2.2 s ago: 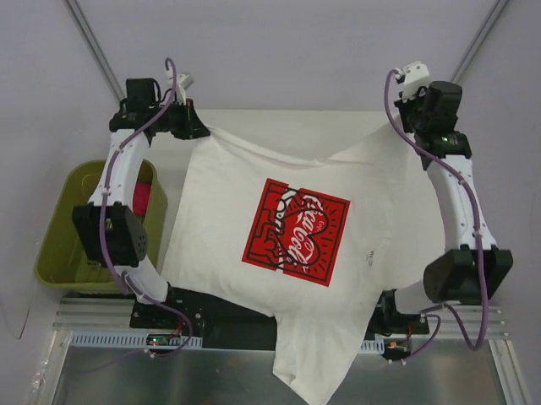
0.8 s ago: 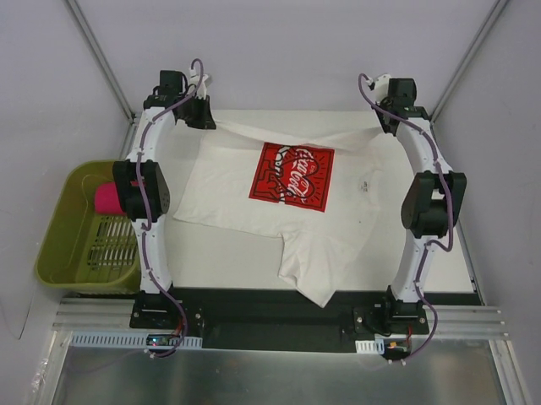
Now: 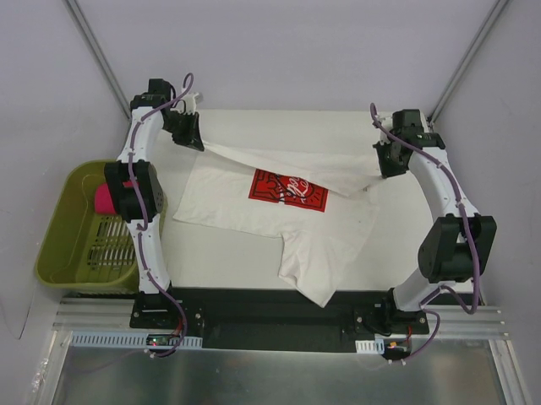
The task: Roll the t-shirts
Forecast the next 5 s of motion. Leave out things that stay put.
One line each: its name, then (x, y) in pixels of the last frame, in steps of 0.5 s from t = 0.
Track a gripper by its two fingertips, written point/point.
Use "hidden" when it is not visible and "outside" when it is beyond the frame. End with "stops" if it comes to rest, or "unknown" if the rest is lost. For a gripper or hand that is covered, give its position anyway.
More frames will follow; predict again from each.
robot's left gripper: (203, 148)/(203, 148) (198, 165)/(199, 165) (190, 177)/(191, 178) (183, 189)/(189, 190) (197, 168)/(201, 169) (202, 174)/(203, 175) (202, 178)/(203, 178) (202, 181)/(203, 181) (201, 180)/(202, 180) (200, 168)/(201, 168) (200, 165)/(203, 165)
robot's right gripper: (385, 175)/(385, 175) (380, 197)/(380, 197) (374, 209)/(374, 209) (368, 216)/(372, 215) (368, 177)/(372, 176) (371, 170)/(372, 170) (373, 169)/(385, 167) (363, 172)/(377, 175) (361, 166)/(367, 168) (370, 151)/(378, 155) (377, 149)/(391, 154)

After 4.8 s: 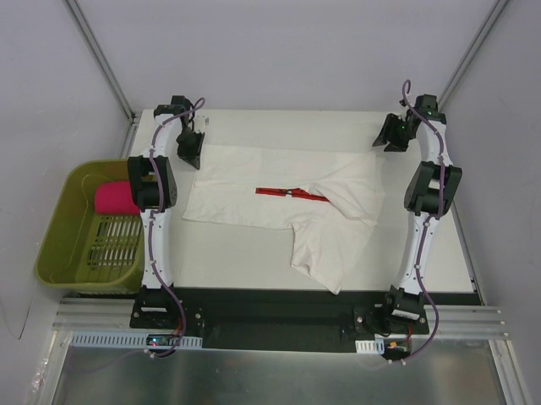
robot's left gripper: (199, 168)/(199, 168) (221, 141)/(234, 144) (241, 146)/(257, 148) (244, 150)/(259, 150) (279, 157)/(290, 151) (301, 192)/(308, 184) (313, 196)/(321, 191) (257, 165)/(266, 163) (252, 167)/(263, 166) stops
robot's right gripper: (375, 145)/(385, 149) (391, 157)/(409, 156) (359, 215)/(367, 201) (359, 217)/(362, 206) (357, 191)/(357, 190) (360, 200)/(361, 200) (358, 181)/(363, 181) (353, 190)/(359, 184) (344, 199)/(349, 192) (345, 198)/(347, 195) (337, 195)/(337, 195)

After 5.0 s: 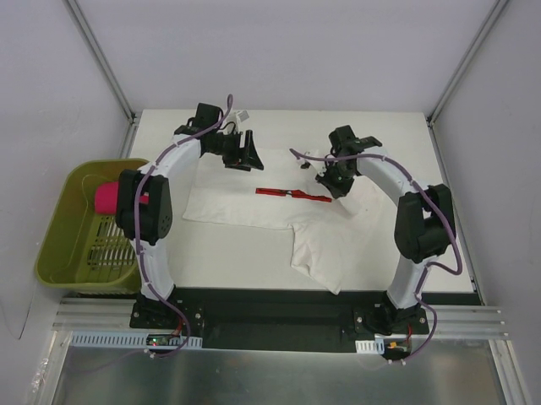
robot's left gripper: (252, 168)/(264, 166) (254, 171)/(266, 166) (284, 191)/(293, 187) (273, 188)/(281, 185) (236, 178)/(248, 180) (225, 187)/(236, 194) (228, 191)/(238, 200) (231, 158)/(242, 166) (214, 161)/(217, 162) (204, 154)/(208, 155) (208, 136)/(219, 138)
robot's right gripper: (335, 197)/(335, 196) (325, 214)/(328, 210) (348, 197)/(353, 195) (374, 174)/(383, 172) (373, 180)/(384, 181) (376, 171)/(376, 172) (389, 142)/(394, 157) (396, 151)/(409, 160) (360, 169)/(373, 171) (358, 185)/(366, 184) (361, 175)/(375, 171)

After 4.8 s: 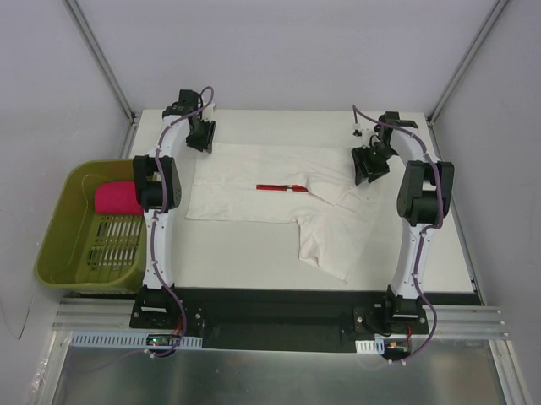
robot's left gripper: (203, 149)/(211, 151) (252, 122)/(265, 125) (314, 189)/(326, 187) (327, 195)/(337, 193) (328, 197)/(337, 197) (324, 195)/(333, 197) (330, 196)/(336, 203) (331, 199)/(336, 205) (331, 198)/(332, 199) (322, 188)/(323, 188) (322, 189)/(322, 190)
robot's right gripper: (358, 183)/(369, 180) (367, 182)/(379, 180) (371, 182)/(382, 182) (377, 181)/(389, 183) (377, 180)/(388, 183) (377, 180)/(389, 182) (388, 173)/(399, 177) (390, 175)/(401, 179) (385, 178)/(392, 180) (360, 196)/(368, 197) (359, 200)/(365, 201)

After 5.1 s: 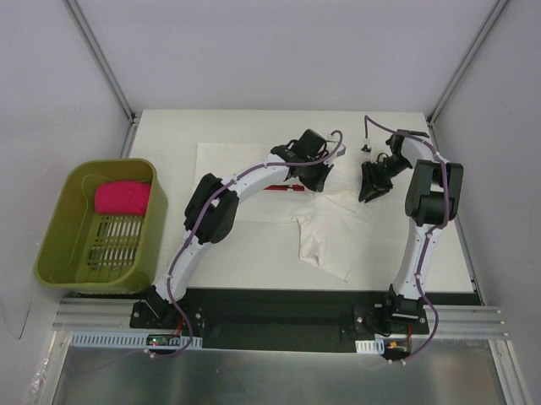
robot's left gripper: (322, 189)/(322, 190) (319, 189)/(319, 190) (319, 189)/(319, 190) (319, 189)/(319, 190) (318, 188)/(318, 189) (317, 188)/(318, 189) (309, 185)/(310, 185) (299, 203)/(300, 204) (284, 200)/(289, 205) (245, 160)/(247, 161) (237, 169)/(238, 169)
robot's right gripper: (360, 200)/(365, 201) (360, 200)/(364, 200) (362, 198)/(365, 199) (360, 198)/(363, 199) (361, 200)/(364, 201) (361, 199)/(361, 199) (364, 189)/(364, 189) (351, 219)/(351, 219) (354, 213)/(358, 213) (374, 168)/(377, 168) (381, 156)/(382, 156)

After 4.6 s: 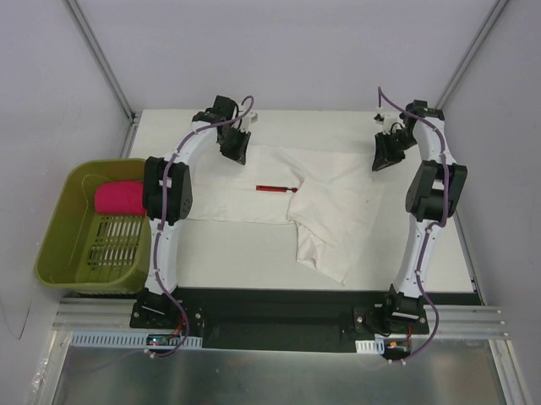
white t-shirt with red print: (293, 197) (293, 198) (293, 198) (299, 196) (311, 183) stops
robot's left gripper: (243, 162)/(245, 163) (236, 168)/(238, 169) (235, 171)/(237, 172) (232, 174)/(234, 174) (228, 156)/(234, 158) (243, 150)/(251, 155) (233, 205)/(241, 210) (219, 202)/(227, 207) (211, 200)/(220, 207) stops
robot's right gripper: (374, 169)/(376, 169) (382, 157)/(383, 157) (379, 149)/(379, 149) (367, 158)/(367, 158) (371, 132)/(371, 131) (390, 133)/(404, 118) (389, 249)/(391, 231) (387, 258)/(387, 243) (387, 255)/(386, 241) stops

